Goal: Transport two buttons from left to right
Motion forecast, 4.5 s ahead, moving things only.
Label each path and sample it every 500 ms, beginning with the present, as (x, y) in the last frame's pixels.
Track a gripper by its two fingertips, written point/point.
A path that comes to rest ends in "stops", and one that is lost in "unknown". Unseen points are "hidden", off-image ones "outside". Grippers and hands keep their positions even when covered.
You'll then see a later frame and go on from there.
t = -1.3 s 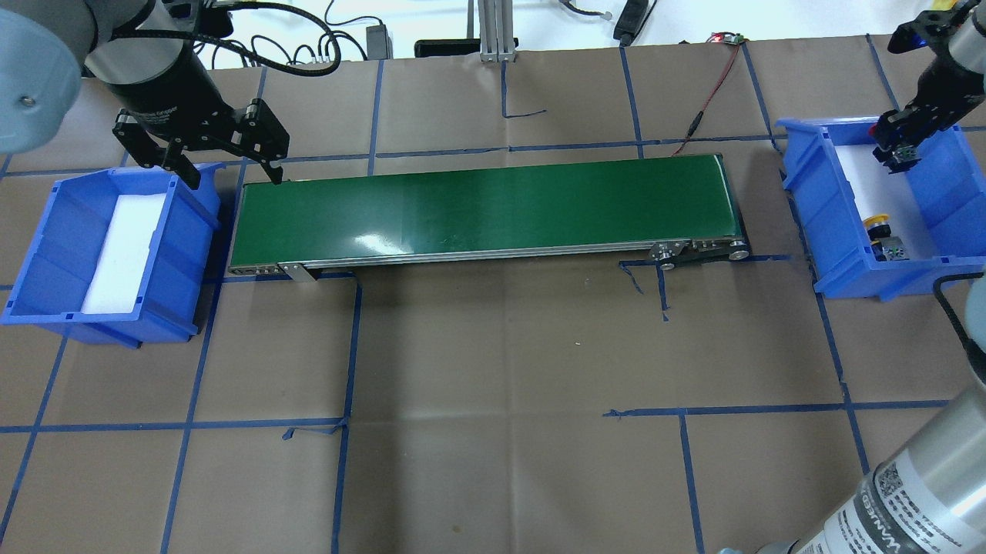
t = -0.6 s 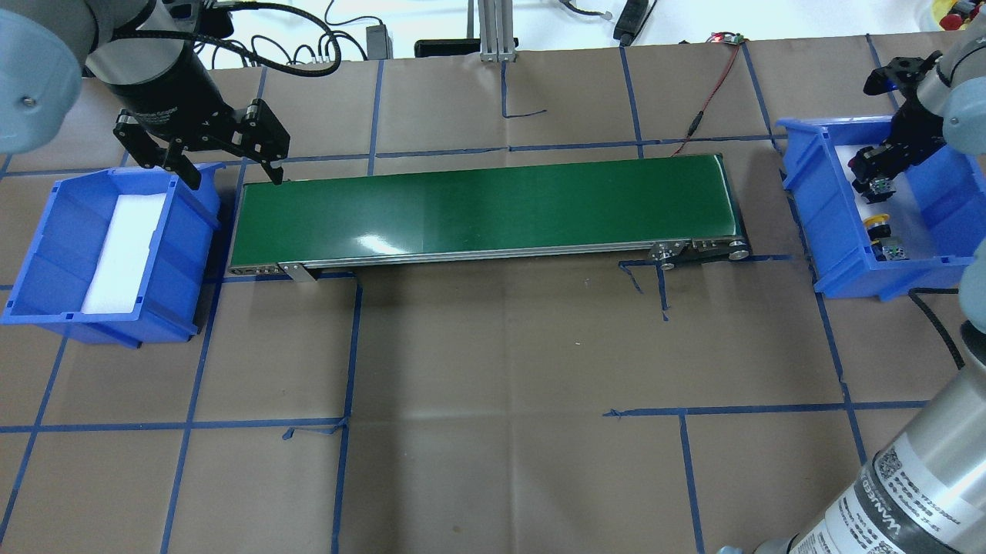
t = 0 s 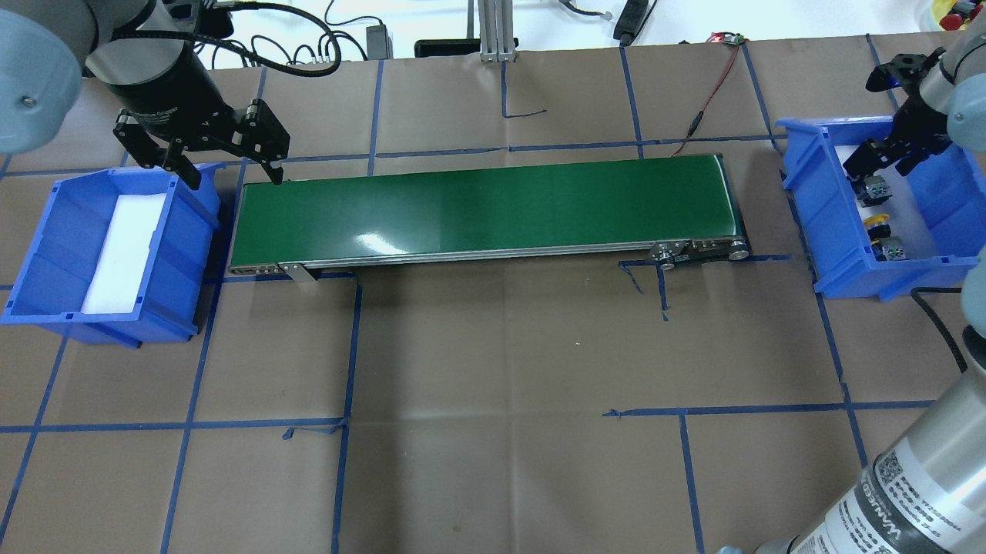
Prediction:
robot's right gripper: (855, 182)/(902, 169) (884, 158)/(941, 144) (897, 114)/(976, 108) (797, 113)/(886, 116) (730, 160)/(818, 169) (685, 188)/(771, 196) (672, 192)/(757, 198) (668, 188)/(752, 193) (665, 181)/(747, 185) (667, 181)/(748, 185)

